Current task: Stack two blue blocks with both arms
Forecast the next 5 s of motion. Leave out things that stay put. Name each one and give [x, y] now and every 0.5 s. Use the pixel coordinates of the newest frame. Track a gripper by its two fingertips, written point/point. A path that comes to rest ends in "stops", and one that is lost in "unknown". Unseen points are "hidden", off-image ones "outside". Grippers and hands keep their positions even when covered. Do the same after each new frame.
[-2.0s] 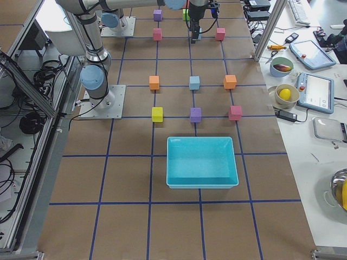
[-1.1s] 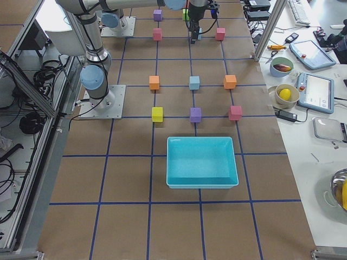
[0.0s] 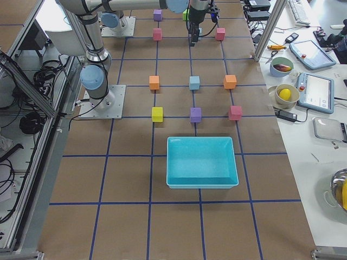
light blue block: [194, 83] [194, 83] [194, 83] [194, 83] [194, 83] [191, 77] [187, 70] [183, 62] [176, 60] [169, 57] [164, 56]
robot's left gripper: outside outside outside/[193, 2] [192, 10]/[191, 17] [194, 21]/[193, 27] [195, 26]/[195, 33] [198, 27]/[198, 34] [199, 28]/[198, 33] [199, 29]/[199, 32] stops
robot's right gripper: [191, 35]/[192, 46] [196, 51]/[197, 62] [194, 64]/[196, 75] [193, 72]/[195, 83] [193, 76]/[195, 86] [194, 78]/[196, 87] [195, 75]/[195, 80] [186, 59]/[185, 64] [172, 53]/[171, 58] [168, 52]/[167, 57] [166, 52]/[165, 58]

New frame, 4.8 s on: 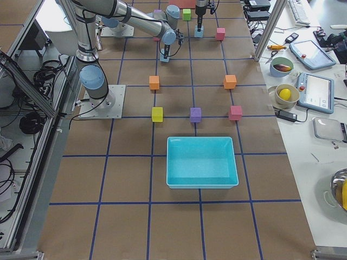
light blue block: [199, 31] [198, 31] [197, 31] [190, 36] [182, 41] [174, 45] [168, 47] [167, 48] [165, 49] stops
robot's left gripper: [200, 27]/[200, 30] [200, 27]/[200, 30] [199, 28]/[198, 32] [193, 31]/[193, 34] [182, 36]/[182, 40] [172, 40]/[172, 43] [169, 43]/[169, 47] [167, 44]/[167, 47] [166, 44]/[165, 48] stops
robot's right gripper: [166, 52]/[165, 58] [168, 49]/[166, 58] [179, 47]/[178, 56] [192, 51]/[191, 61] [193, 48]/[192, 58] [195, 40]/[194, 50] [196, 36]/[195, 47] [194, 35]/[193, 45] [192, 35]/[191, 46] stops

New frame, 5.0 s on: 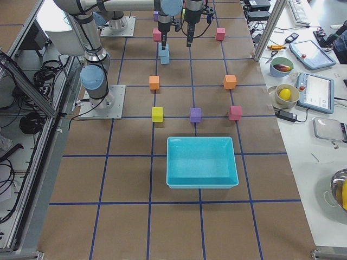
robot's left gripper: [165, 45]/[165, 49] [166, 45]/[165, 48] [166, 45]/[166, 49] [166, 42]/[166, 49] [168, 38]/[168, 46] [176, 24]/[175, 31] outside/[177, 6] outside outside stops

